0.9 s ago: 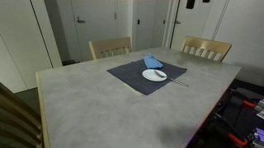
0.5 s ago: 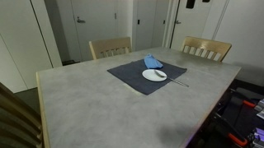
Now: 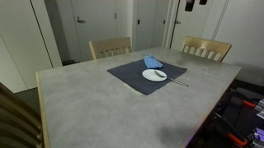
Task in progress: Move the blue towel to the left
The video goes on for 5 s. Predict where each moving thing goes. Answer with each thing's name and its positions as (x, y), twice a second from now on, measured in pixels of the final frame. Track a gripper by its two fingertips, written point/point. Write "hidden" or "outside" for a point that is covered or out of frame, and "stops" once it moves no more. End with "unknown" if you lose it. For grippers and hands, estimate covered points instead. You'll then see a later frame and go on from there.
gripper: (201, 3)/(189, 9) (188, 21)/(180, 26) (181, 29)/(174, 33) (178, 31)/(171, 35) (168, 37)/(160, 41) (165, 51)/(157, 55) (163, 54)/(155, 57) (164, 56)/(156, 60) (159, 59)/(151, 62) (159, 62)/(150, 65) (155, 64)/(150, 65)

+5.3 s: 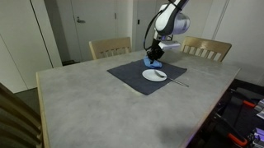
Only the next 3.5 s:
blue towel: (152, 62) (147, 59) (141, 60) (130, 64) (122, 67) (117, 70) stops
gripper: (154, 64)/(152, 64) (151, 61)/(150, 61) (142, 60)/(141, 61) (132, 67)/(131, 68) (122, 67)/(121, 68) (119, 72)/(118, 72) (118, 67)/(113, 68) (123, 54)/(116, 55)

